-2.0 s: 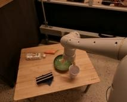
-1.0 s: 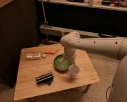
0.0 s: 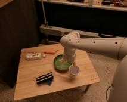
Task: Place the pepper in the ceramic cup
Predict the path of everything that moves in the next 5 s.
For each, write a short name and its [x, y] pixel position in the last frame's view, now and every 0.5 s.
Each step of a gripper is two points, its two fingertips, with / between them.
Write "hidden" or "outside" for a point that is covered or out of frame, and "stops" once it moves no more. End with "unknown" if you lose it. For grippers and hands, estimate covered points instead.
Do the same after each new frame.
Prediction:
robot's right gripper: [62, 63]/[74, 65] [62, 63]/[74, 64] [65, 52]/[76, 52] [66, 44]/[75, 41] [65, 44]/[74, 41] [61, 48]/[69, 43] [59, 48]/[65, 42] [58, 49]/[63, 43] [57, 48]/[61, 42] [52, 47]/[54, 39] [52, 47]/[54, 39]

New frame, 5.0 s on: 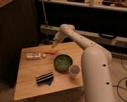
orange pepper: [50, 52] [50, 52] [50, 52] [50, 52] [50, 52] [50, 52] [50, 52] [50, 53] [49, 48] [59, 45] [70, 46]
robot's right gripper: [52, 47]/[54, 39] [54, 48]/[55, 41] [54, 51]/[55, 44] [53, 54]/[54, 46] [52, 55]/[53, 47] [52, 54]/[53, 47] [52, 54]/[52, 49] [51, 51]/[51, 51] [52, 45]/[52, 44] [62, 43]/[62, 42] [74, 44]/[74, 44]

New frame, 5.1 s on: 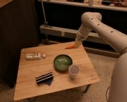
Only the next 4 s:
orange pepper: [72, 46] [76, 52] [81, 59] [84, 65] [84, 69] [85, 69] [83, 69] [80, 68] [77, 66]
robot's right gripper: [75, 45]/[75, 44] [78, 50]/[78, 49] [86, 58]/[86, 57] [86, 63]/[86, 62] [88, 66]/[88, 65] [86, 67]/[87, 66] [85, 66]/[85, 66] [81, 68]/[83, 62] [76, 69]/[80, 57]

